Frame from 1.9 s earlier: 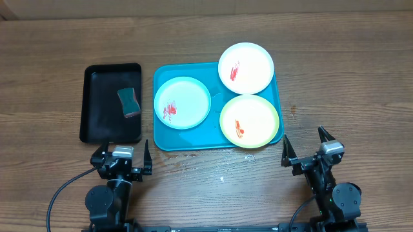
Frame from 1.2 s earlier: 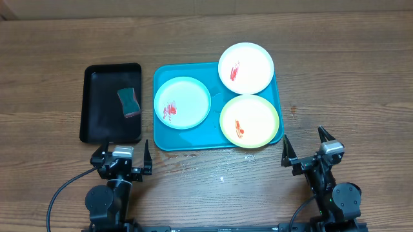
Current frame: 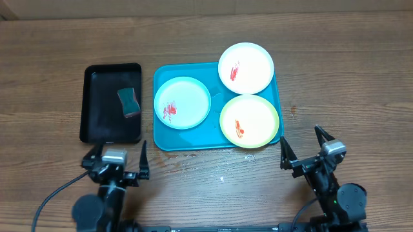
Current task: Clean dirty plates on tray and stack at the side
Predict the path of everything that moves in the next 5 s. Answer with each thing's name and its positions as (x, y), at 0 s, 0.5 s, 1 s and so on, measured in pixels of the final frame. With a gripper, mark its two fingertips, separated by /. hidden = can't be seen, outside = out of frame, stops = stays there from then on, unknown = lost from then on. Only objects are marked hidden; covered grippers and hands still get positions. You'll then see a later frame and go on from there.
robot's left gripper: (104, 138)/(143, 141) (92, 128)/(134, 131) (90, 107)/(130, 104) (112, 94)/(141, 86) (94, 99)/(126, 85) (99, 99)/(125, 88) (100, 94)/(124, 84) (102, 91)/(124, 82) (115, 95)/(129, 89) (124, 101)/(133, 98) (129, 103)/(129, 103)
robot's right gripper: (282, 138)/(315, 127) (284, 120)/(320, 107) (271, 91)/(304, 83) (253, 80)/(282, 74) (231, 84)/(253, 82) (213, 93)/(227, 92) (208, 100)/(218, 99) (210, 100)/(210, 100) stops

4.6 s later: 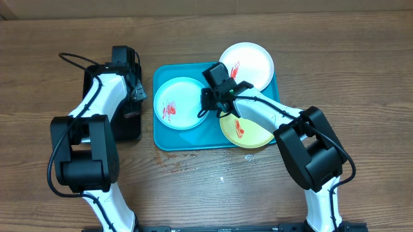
green sponge: (129, 102) (129, 106) (145, 102) (163, 98) (168, 114) (175, 113) (177, 114) (178, 119) (171, 110) (178, 100) (178, 104)
robot's left gripper: (125, 103)/(133, 100) (129, 105)/(129, 105) (135, 87)/(135, 87) (165, 96)/(165, 96) (171, 113)/(171, 113) (179, 104)/(179, 104) (171, 109)/(172, 109) (189, 113)/(189, 113) (163, 110)/(163, 110) (181, 91)/(181, 91) (178, 110)/(178, 110)
robot's right gripper: (211, 101)/(211, 101) (211, 101)/(211, 101) (211, 104)/(211, 104) (210, 109)/(211, 109) (211, 109)/(211, 109) (212, 107)/(212, 107) (211, 107)/(211, 107) (212, 107)/(212, 107) (214, 109)/(214, 109) (218, 107)/(218, 107) (218, 107)/(218, 107)

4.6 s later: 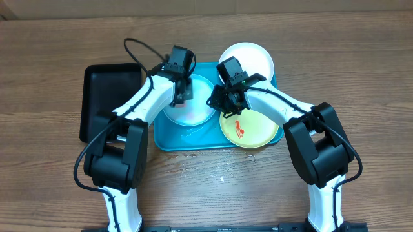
green sponge: (179, 99) (178, 104) (176, 110) (180, 116) (178, 107) (178, 117) (173, 99) (165, 81) (159, 77) stops
light blue plate: (188, 100) (189, 102) (189, 103) (189, 104) (189, 103) (186, 108) (186, 108) (189, 104) (195, 97) (194, 85) (199, 77)
robot's left gripper: (175, 93)/(175, 93) (183, 111)/(183, 111) (178, 94)/(178, 94) (185, 117)/(185, 117) (185, 97)/(185, 97) (176, 120)/(176, 120) (184, 100)/(184, 100) (165, 69)/(165, 69) (161, 70)/(161, 70) stops
robot's right gripper: (218, 107)/(218, 107) (218, 107)/(218, 107) (218, 107)/(218, 107) (218, 108)/(218, 108) (218, 109)/(218, 109) (215, 112)/(215, 112) (215, 112)/(215, 112) (218, 116)/(218, 116) (227, 96)/(227, 96) (226, 86)/(226, 86) (228, 79)/(228, 79)

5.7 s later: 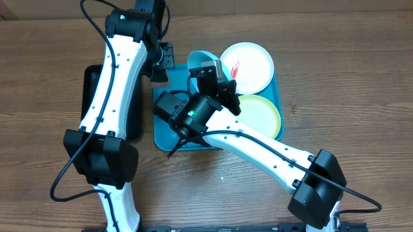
green sponge: (159, 77) (159, 77) (161, 83) (163, 88) (166, 88) stops
light blue plate: (210, 76) (223, 81) (262, 67) (317, 80) (317, 98) (317, 101) stops
yellow plate: (251, 121) (251, 121) (251, 121) (251, 121) (251, 121) (251, 121) (251, 121) (249, 121) (244, 129) (221, 123) (203, 117)
robot's left gripper: (161, 70)/(161, 70) (161, 70)/(161, 70) (163, 79)/(163, 79) (165, 81)/(165, 81) (168, 82)/(168, 82) stops
robot's right gripper: (237, 85)/(237, 85) (252, 86)/(252, 86) (297, 76)/(297, 76) (344, 103)/(344, 103) (337, 119)/(339, 120) (318, 105)/(327, 112) (278, 119)/(289, 121) (272, 123)/(279, 124) (276, 130)/(276, 130) (243, 130)/(243, 130) (223, 127)/(223, 127)

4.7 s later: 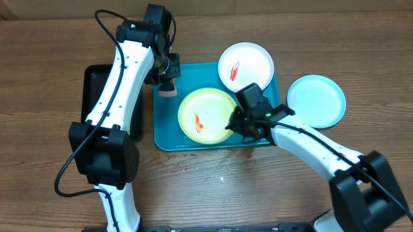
green sponge: (166, 86) (167, 89) (168, 93) (172, 97) (178, 98) (180, 100) (179, 106) (178, 111) (177, 111) (176, 112) (178, 108)
yellow plate: (208, 116) (200, 117) (195, 118) (199, 117) (199, 117) (196, 113) (193, 110) (191, 109) stops
robot's left gripper: (169, 80)/(169, 80) (169, 80)/(169, 80) (170, 89)/(170, 89) (175, 91)/(175, 91) (181, 94)/(181, 94) (182, 95)/(182, 95) (183, 95)/(183, 95) (181, 111)/(181, 111) (197, 116)/(197, 116) (172, 108)/(172, 108) (181, 105)/(181, 105)
robot's right gripper: (235, 124)/(235, 124) (221, 126)/(224, 127) (217, 111)/(223, 112) (220, 118)/(224, 118) (228, 109)/(234, 111) (225, 117)/(225, 117) (219, 117)/(219, 118) stops

